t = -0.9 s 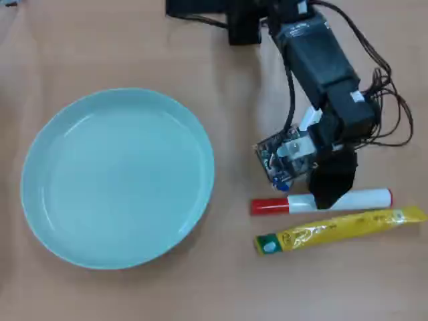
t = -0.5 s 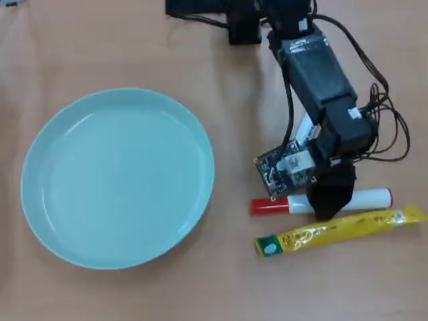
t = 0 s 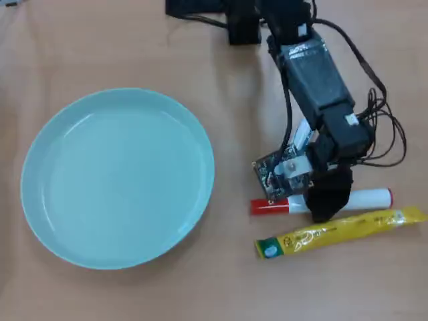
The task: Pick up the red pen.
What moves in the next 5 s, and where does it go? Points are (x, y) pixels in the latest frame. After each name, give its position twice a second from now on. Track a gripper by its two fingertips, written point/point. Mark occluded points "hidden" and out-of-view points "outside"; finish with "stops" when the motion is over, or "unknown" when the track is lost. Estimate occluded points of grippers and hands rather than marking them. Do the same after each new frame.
white marker with red cap: (322, 202) (320, 193) (323, 184) (324, 183) (333, 176) (347, 154) (357, 129) (364, 98) (366, 92) stops
gripper: (317, 213)/(314, 181) (315, 204)/(312, 187) (314, 192)/(313, 189) (315, 192)/(314, 188) (324, 193)/(324, 189) (334, 185)/(333, 182) (346, 160)/(345, 157) (361, 129)/(359, 127) stops

